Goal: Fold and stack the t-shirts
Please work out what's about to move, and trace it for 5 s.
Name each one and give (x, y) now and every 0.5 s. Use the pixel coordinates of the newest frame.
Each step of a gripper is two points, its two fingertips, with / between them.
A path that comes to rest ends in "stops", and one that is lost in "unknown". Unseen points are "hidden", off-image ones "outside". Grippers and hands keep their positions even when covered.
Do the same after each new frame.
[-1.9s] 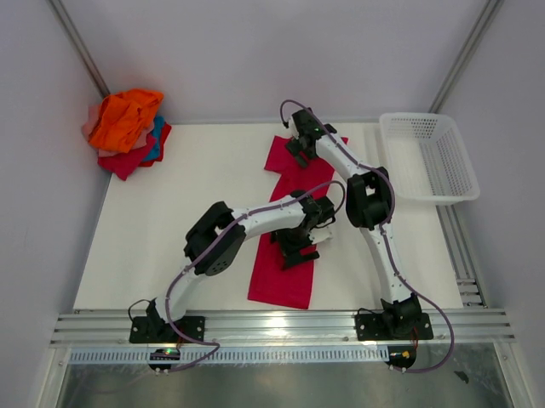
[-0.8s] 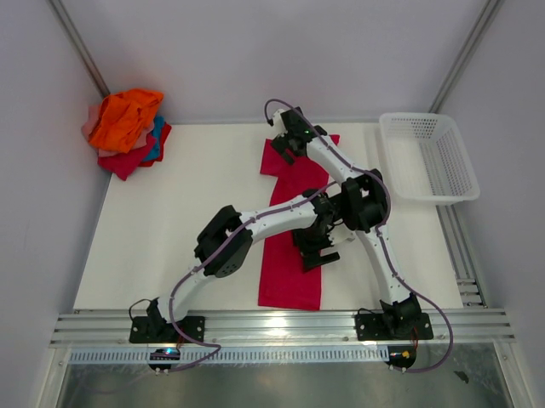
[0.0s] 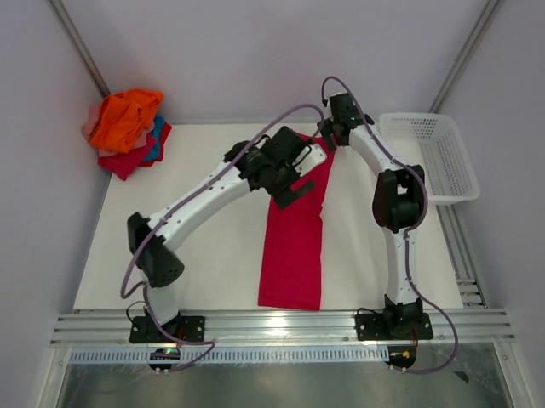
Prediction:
crimson t-shirt: (295, 218) (295, 218) (295, 218) (295, 218) (298, 213) (302, 206) (298, 205) stops
robot's left gripper: (269, 174)/(287, 201) (236, 139)/(262, 160) (224, 143)/(251, 159) (226, 149)/(252, 165) (225, 155)/(251, 171) (226, 157)/(251, 172) (227, 158)/(253, 173) (225, 165)/(251, 180) (231, 169)/(256, 184) (252, 192)/(268, 215) (273, 229)/(281, 258)
robot's right gripper: (335, 147)/(359, 135) (327, 153)/(350, 141) (318, 161)/(339, 148) (310, 169)/(330, 154) (317, 165)/(334, 147) (317, 154)/(332, 135) (293, 157)/(306, 137) (290, 158)/(304, 138) (327, 110)/(350, 92) (390, 166)/(420, 154) (375, 183)/(404, 170)

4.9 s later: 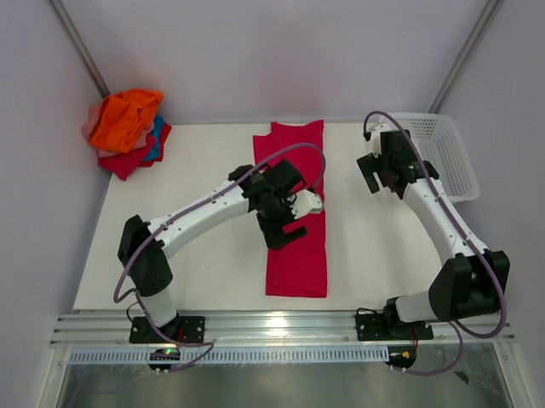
robot's left gripper: (271, 221)/(281, 249) (280, 239)/(286, 270) (281, 256)/(283, 287) (280, 257)/(283, 289) (282, 261)/(286, 292) (292, 271)/(294, 303) (296, 277)/(297, 309) (297, 279)/(299, 310) (297, 278)/(300, 309) (315, 267)/(321, 298) (298, 263)/(300, 294)
robot's right gripper: (378, 182)/(407, 169) (372, 199)/(402, 188) (374, 205)/(405, 194) (374, 205)/(404, 194) (372, 205)/(401, 195) (372, 203)/(401, 193) (373, 201)/(403, 191) (374, 199)/(405, 189) (374, 199)/(405, 189) (371, 204)/(401, 193) (360, 207)/(388, 195)

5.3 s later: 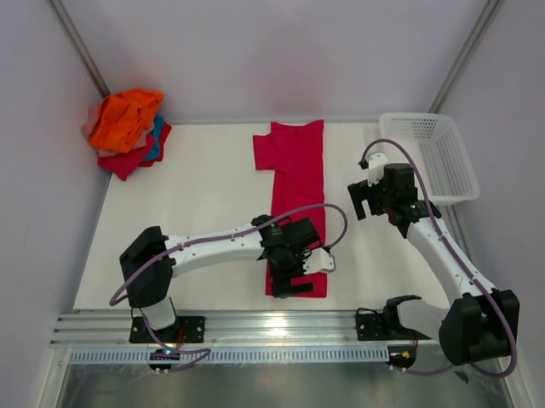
robot's left gripper: (283, 267)/(285, 297) (293, 268)/(296, 297) (293, 269)/(297, 297) (292, 269)/(297, 297) (292, 274)/(297, 302) (285, 268)/(290, 296) (289, 271)/(292, 299) (293, 275)/(295, 303) (294, 283)/(295, 300) (295, 291)/(295, 291) (302, 270)/(302, 270)

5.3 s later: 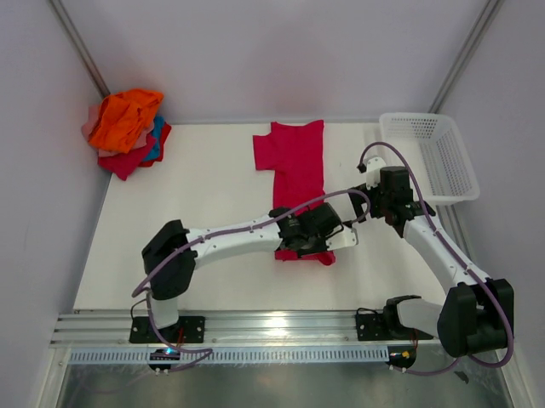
crimson t-shirt: (296, 190) (297, 179) (296, 173) (295, 170) stops
robot's left gripper: (307, 245)/(307, 246) (308, 198)/(308, 198) (304, 165)/(304, 166) (301, 165)/(301, 165) (295, 158)/(296, 159) (290, 154)/(299, 178) (294, 138)/(308, 162) (275, 188)/(289, 212) (285, 210)/(297, 236) (289, 209)/(299, 235) (292, 198)/(302, 224)
robot's right gripper: (358, 210)/(386, 199) (359, 211)/(387, 200) (360, 212)/(388, 201) (361, 211)/(388, 200) (360, 212)/(387, 202) (360, 213)/(387, 202) (359, 213)/(386, 202) (367, 207)/(395, 198) stops

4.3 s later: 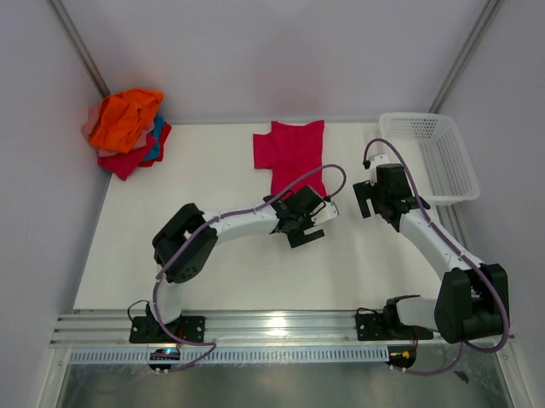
crimson t-shirt: (295, 167) (295, 167) (295, 167) (295, 167) (295, 181) (301, 191) (304, 195) (299, 186) (297, 179) (296, 171) (295, 172)
robot's left gripper: (288, 211)/(298, 238) (290, 202)/(300, 228) (292, 198)/(302, 222) (296, 219)/(297, 219) (297, 232)/(297, 232) (304, 229)/(304, 230) (312, 184)/(313, 184) (297, 168)/(297, 168) (292, 158)/(293, 158) (292, 138)/(292, 138) (289, 148)/(289, 149)
robot's right gripper: (368, 206)/(397, 197) (367, 207)/(396, 198) (366, 207)/(395, 198) (366, 207)/(395, 198) (366, 207)/(395, 198) (367, 206)/(396, 197) (368, 205)/(397, 196) (368, 205)/(397, 196) (367, 207)/(396, 198) (365, 212)/(393, 203) (362, 215)/(390, 206)

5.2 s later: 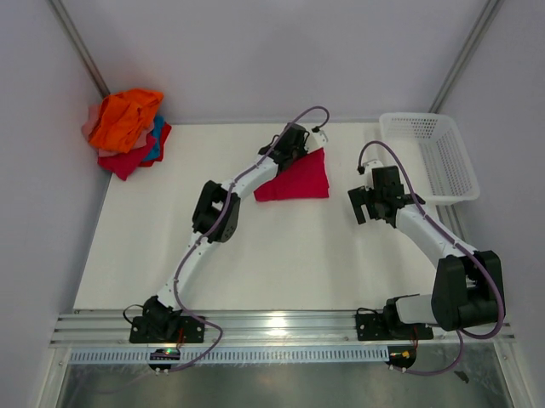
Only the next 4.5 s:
robot's left gripper: (289, 148)/(290, 150) (276, 126)/(292, 145) (233, 87)/(263, 100) (252, 170)/(271, 175) (260, 187)/(276, 189) (263, 192)/(278, 194) (264, 183)/(280, 185) (264, 179)/(280, 182) (268, 180)/(283, 182) (278, 179)/(291, 181)
robot's right gripper: (362, 215)/(389, 206) (360, 217)/(387, 207) (351, 211)/(378, 200) (342, 189)/(368, 177) (334, 190)/(358, 178) (334, 175)/(359, 163) (331, 169)/(355, 158) (328, 181)/(352, 170) (326, 182)/(350, 171) (323, 185)/(346, 173)

